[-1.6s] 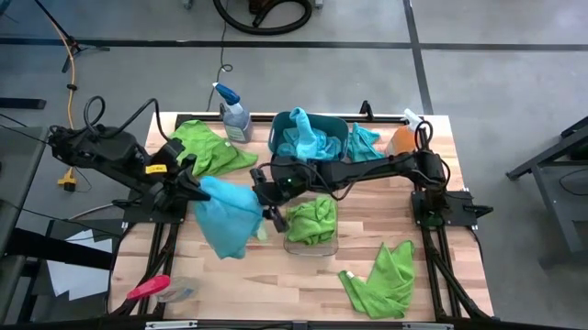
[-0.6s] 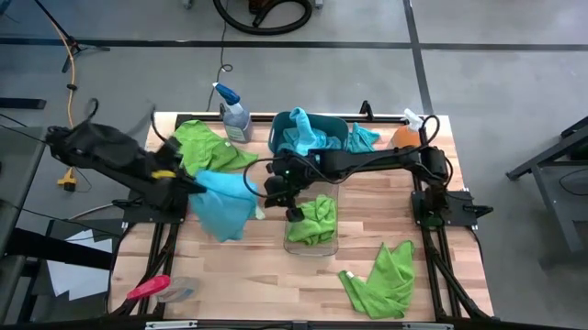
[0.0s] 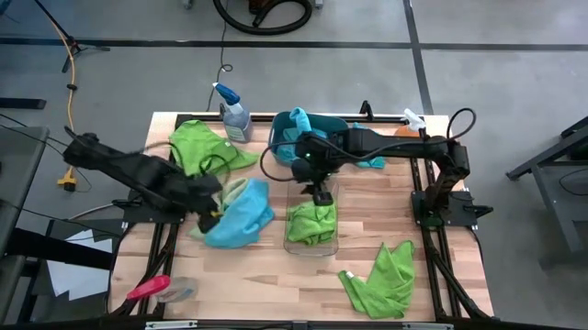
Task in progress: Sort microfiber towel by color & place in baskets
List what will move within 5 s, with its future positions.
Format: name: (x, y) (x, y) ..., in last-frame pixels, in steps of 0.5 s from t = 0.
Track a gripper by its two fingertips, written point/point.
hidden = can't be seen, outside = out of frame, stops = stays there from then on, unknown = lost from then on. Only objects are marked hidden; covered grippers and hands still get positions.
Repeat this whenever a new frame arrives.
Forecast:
light blue towel: (241, 215) (241, 215) (241, 215) (243, 213) (247, 210) (252, 206) (285, 163) (302, 140) (315, 122) (311, 128) (307, 134)
robot's left gripper: (216, 206)/(221, 215) (219, 208)/(225, 216) (220, 212)/(228, 219) (219, 223)/(227, 229) (233, 229)/(233, 229) (243, 185)/(243, 185) (278, 143)/(278, 143) (296, 124)/(296, 124) (319, 97)/(319, 97) (325, 98)/(325, 98) (304, 131)/(304, 131)
robot's right gripper: (301, 194)/(299, 184) (323, 202)/(321, 192) (326, 202)/(327, 194) (323, 200)/(324, 192) (322, 198)/(322, 190) (321, 192)/(321, 183) (331, 172)/(329, 162) (331, 172)/(330, 161) (336, 156)/(336, 145) (338, 151)/(339, 141) (338, 150)/(340, 140)

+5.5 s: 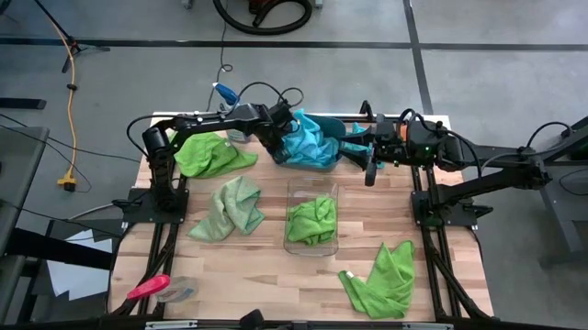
turquoise towel: (365, 148) (365, 148) (365, 148) (365, 148) (365, 148) (365, 148) (365, 148) (365, 148) (366, 147) (366, 144) (354, 132)
robot's left gripper: (279, 148)/(279, 148) (292, 147)/(292, 147) (292, 141)/(296, 146) (286, 120)/(291, 126) (277, 117)/(281, 124) (258, 129)/(262, 134) (254, 130)/(258, 134) stops
robot's right gripper: (338, 150)/(341, 140) (338, 150)/(341, 139) (338, 150)/(341, 139) (339, 149)/(341, 138) (360, 157)/(367, 152) (359, 167)/(367, 166) (357, 149)/(365, 149) (354, 148)/(362, 151) (354, 148)/(359, 151) (358, 145)/(358, 145) (359, 117)/(359, 117)

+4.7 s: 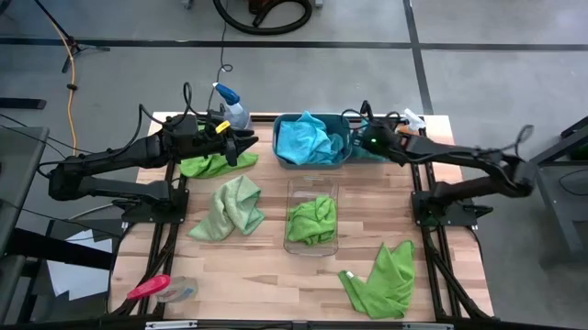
turquoise towel: (366, 143) (346, 125) (329, 122) (325, 135) (330, 139) (334, 137) (333, 142) stops
robot's right gripper: (362, 139)/(362, 139) (357, 98)/(357, 98) (332, 98)/(332, 98) (338, 112)/(338, 112) (349, 96)/(349, 96) (335, 112)/(335, 112) (321, 136)/(321, 136) (321, 135)/(321, 135) (321, 147)/(322, 146) (317, 147)/(325, 140) (325, 131)/(335, 124)

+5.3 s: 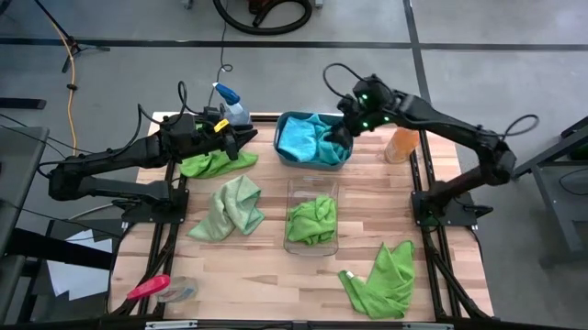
bright green towel: (208, 151) (208, 151) (208, 151) (208, 151) (208, 151) (210, 150) (222, 143) (234, 137) (285, 165) (308, 190) (311, 202)
robot's left gripper: (253, 127)/(257, 131) (253, 127)/(257, 131) (227, 140)/(235, 145) (202, 162)/(212, 167) (204, 162)/(212, 167) (209, 168)/(216, 174) (212, 169)/(212, 169) (218, 132)/(218, 132) (271, 153)/(271, 153) (293, 188)/(293, 188) (312, 209)/(312, 209)
robot's right gripper: (323, 139)/(329, 132) (337, 166)/(338, 152) (337, 163)/(340, 149) (337, 162)/(340, 148) (334, 164)/(338, 150) (334, 164)/(338, 151) (335, 165)/(339, 152) (332, 163)/(336, 149) (332, 163)/(335, 148) (341, 155)/(344, 139) (343, 152)/(347, 137)

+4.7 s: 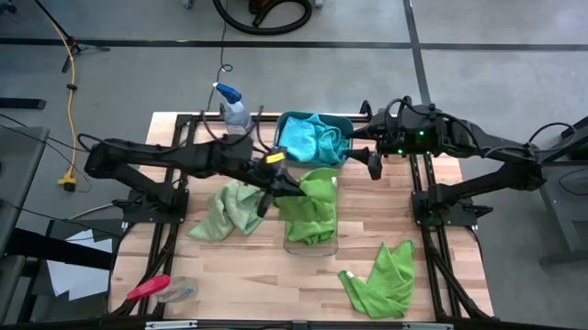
bright green towel: (310, 198) (312, 205) (314, 212) (315, 215) stops
robot's left gripper: (306, 192)/(306, 192) (300, 213)/(300, 213) (297, 205)/(297, 205) (307, 211)/(307, 211) (309, 212)/(309, 212) (307, 216)/(307, 217) (305, 214)/(305, 218) (306, 205)/(305, 215) (302, 186)/(302, 196) (300, 149)/(303, 160) (263, 146)/(268, 154)

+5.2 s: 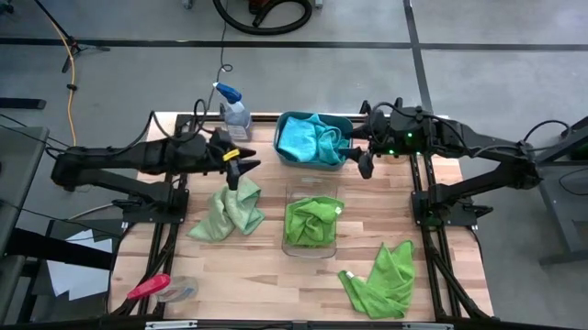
pale green towel: (229, 211) (229, 211) (229, 211) (229, 211) (229, 211) (229, 211) (229, 212) (229, 214) (233, 210) (242, 201) (264, 177)
robot's left gripper: (256, 153)/(260, 161) (227, 166)/(229, 176) (212, 182)/(218, 188) (216, 185)/(224, 191) (221, 190)/(229, 196) (225, 199)/(233, 206) (227, 203)/(234, 209) (230, 206)/(233, 210) (235, 205)/(235, 205) (236, 194)/(236, 194) (253, 165)/(253, 166)
robot's right gripper: (338, 151)/(343, 136) (325, 155)/(332, 144) (332, 173)/(339, 162) (336, 175)/(344, 164) stops

